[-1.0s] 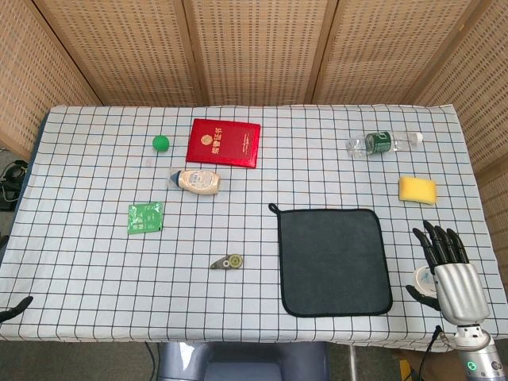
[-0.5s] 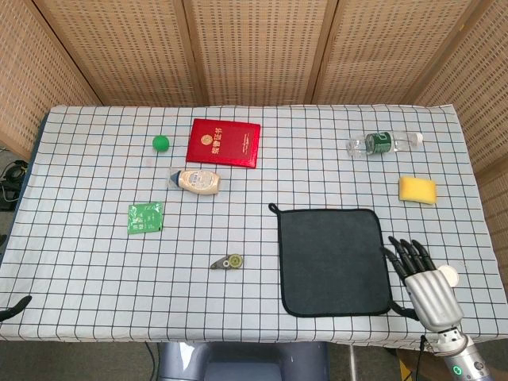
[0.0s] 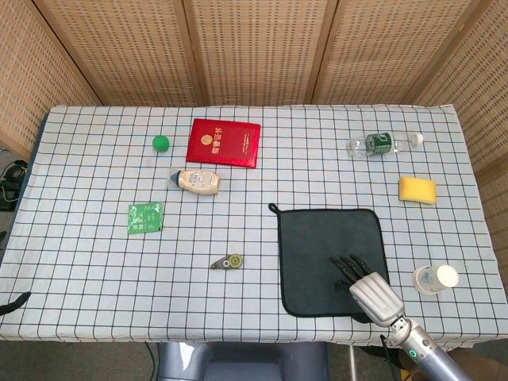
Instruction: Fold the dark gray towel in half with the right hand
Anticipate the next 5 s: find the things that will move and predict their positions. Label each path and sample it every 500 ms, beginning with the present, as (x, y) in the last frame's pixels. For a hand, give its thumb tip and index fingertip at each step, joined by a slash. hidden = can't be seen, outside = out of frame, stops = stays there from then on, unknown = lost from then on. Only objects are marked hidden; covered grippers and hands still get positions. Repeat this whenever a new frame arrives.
dark gray and yellow towel: (334, 263) (334, 263) (334, 263) (334, 262) (333, 261) (332, 257) (331, 248) (330, 241) (330, 236) stops
right robot hand: (352, 316)/(336, 285) (343, 321)/(330, 296) (341, 318)/(329, 298) (340, 313)/(329, 298) (338, 307)/(331, 296) (334, 295)/(330, 282) (335, 270)/(331, 256) (327, 244)/(324, 228) (321, 227)/(317, 212) (322, 218)/(319, 205) (326, 214)/(322, 201)

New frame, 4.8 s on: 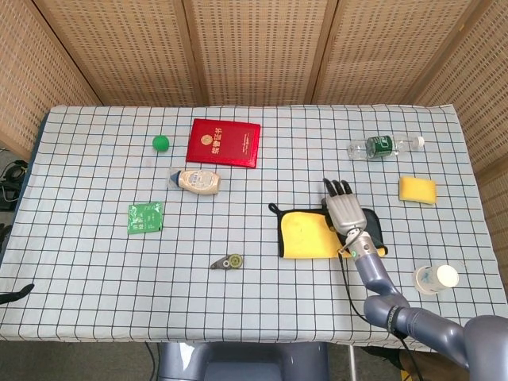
right robot hand: (326, 214)/(323, 201) (325, 216)/(321, 202) (327, 225)/(318, 190) (352, 254)/(343, 201) (360, 258)/(352, 226) (360, 256)/(352, 237) (359, 251)/(352, 235) (362, 238)/(360, 223) (370, 223)/(372, 206) (371, 225)/(373, 201) (367, 223)/(374, 182)

